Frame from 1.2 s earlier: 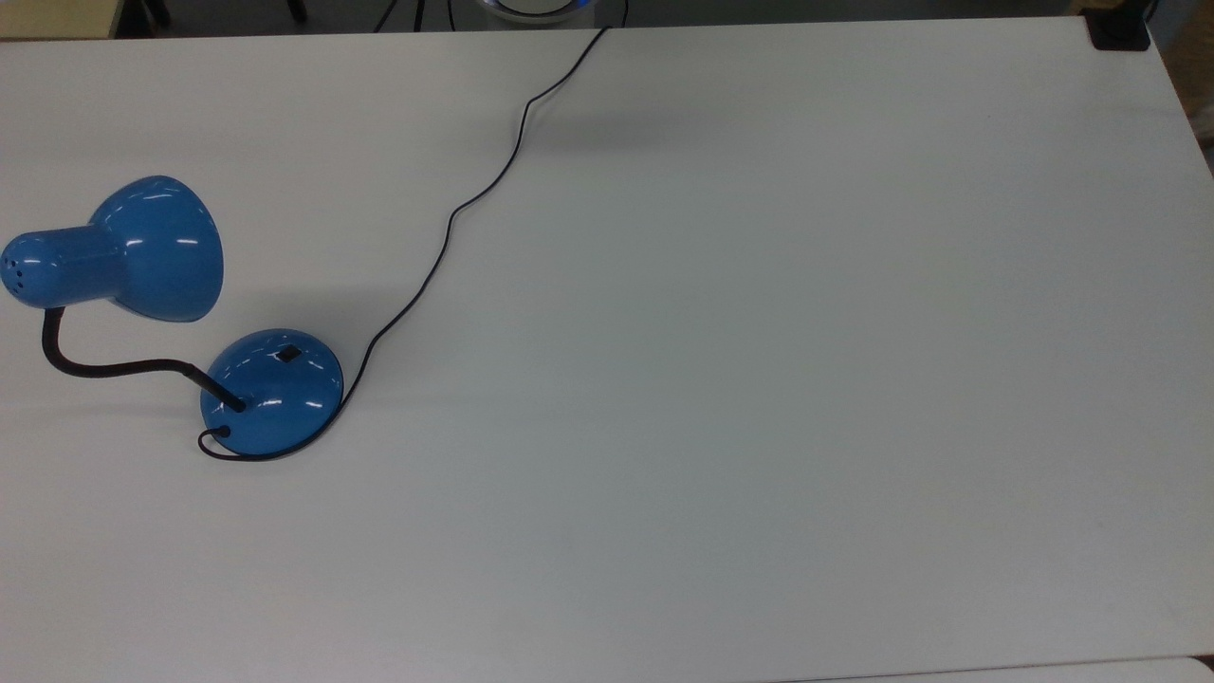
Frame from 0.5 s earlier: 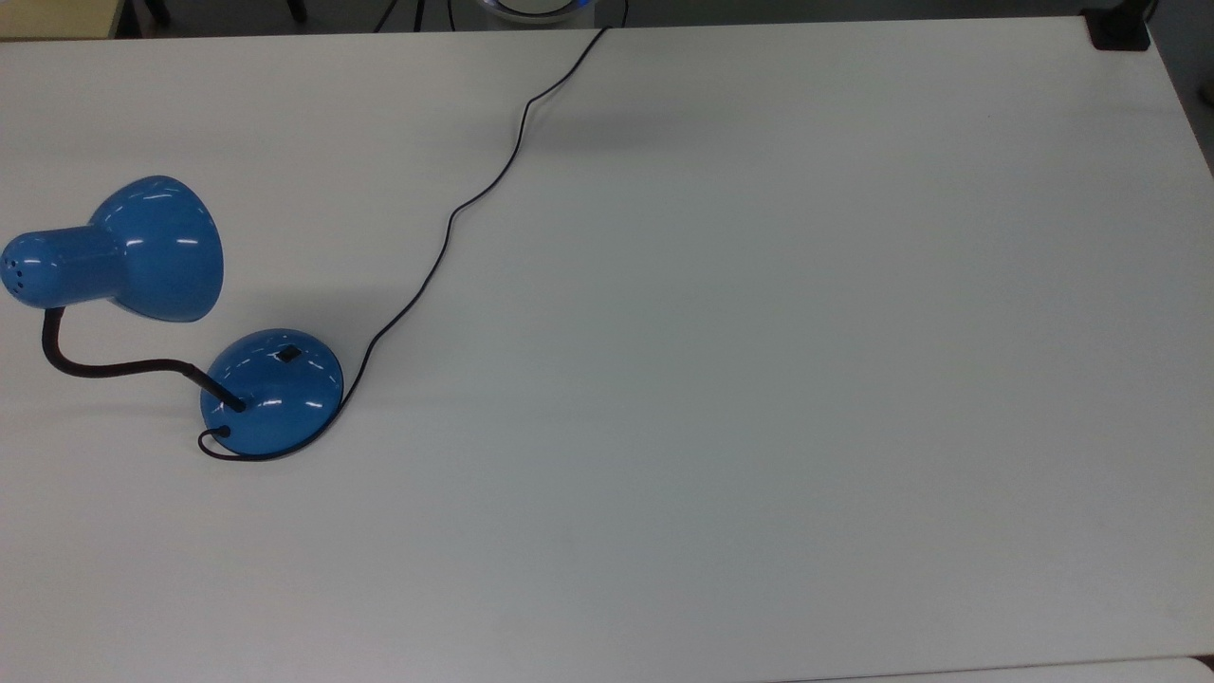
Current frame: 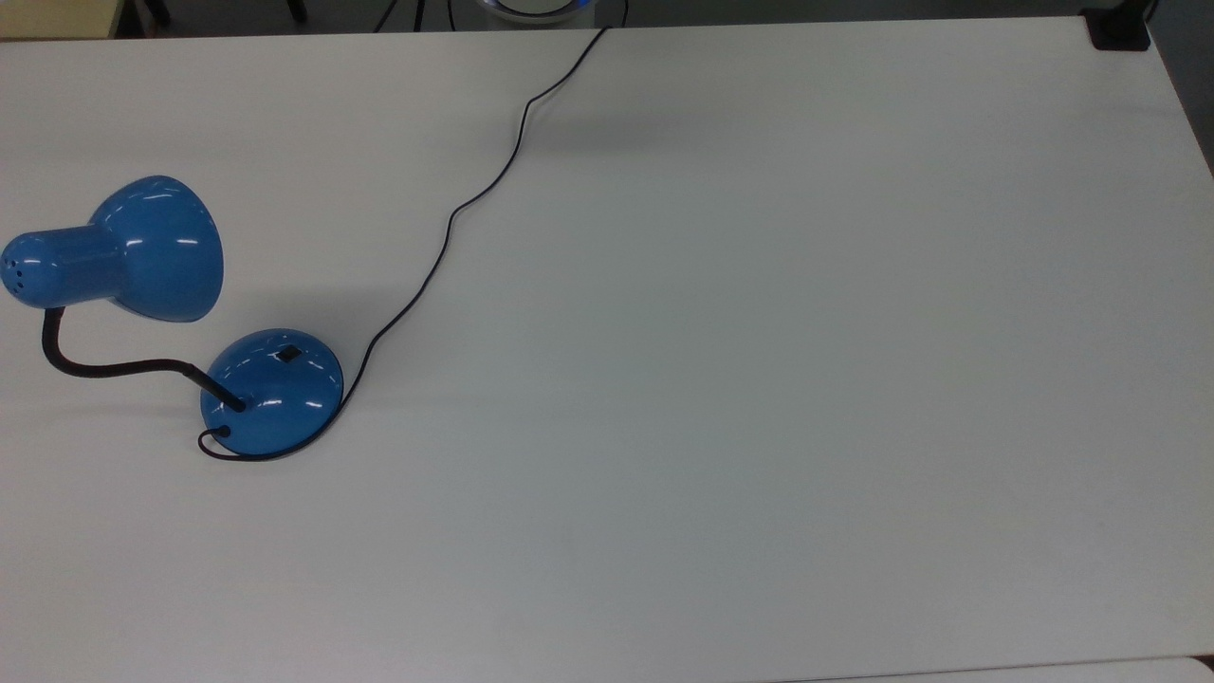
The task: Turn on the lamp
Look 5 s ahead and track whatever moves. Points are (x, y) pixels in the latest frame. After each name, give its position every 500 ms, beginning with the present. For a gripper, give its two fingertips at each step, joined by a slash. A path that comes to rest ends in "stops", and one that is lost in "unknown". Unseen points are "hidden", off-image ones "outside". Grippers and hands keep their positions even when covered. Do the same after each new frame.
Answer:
gripper: outside outside (397, 95)/(397, 95) (369, 214)/(369, 214) (345, 302)/(346, 303) (295, 347)/(296, 348) (280, 362)/(281, 362) (280, 363)/(280, 363) (279, 365)/(279, 365) (338, 334)/(339, 335) (478, 282)/(481, 283)

